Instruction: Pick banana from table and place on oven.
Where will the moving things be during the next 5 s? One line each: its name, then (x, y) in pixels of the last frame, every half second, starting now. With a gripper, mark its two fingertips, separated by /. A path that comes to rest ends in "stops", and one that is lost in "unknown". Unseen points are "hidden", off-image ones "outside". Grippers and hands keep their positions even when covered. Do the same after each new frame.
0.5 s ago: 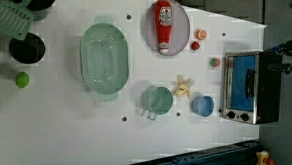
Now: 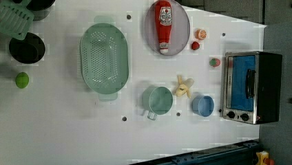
peeled toy banana: (184, 87) (184, 87) (184, 87) (184, 87) (183, 86) (182, 84) (185, 79) (202, 76) (248, 69) (283, 68) (282, 79)
black robot gripper: outside outside outside (201, 80)/(212, 95) (191, 84)/(199, 96) (180, 89)/(187, 97) (179, 87)/(183, 92) (196, 86)/(201, 91) (241, 79)/(245, 86) (278, 77)/(281, 84) (278, 87)/(281, 92)

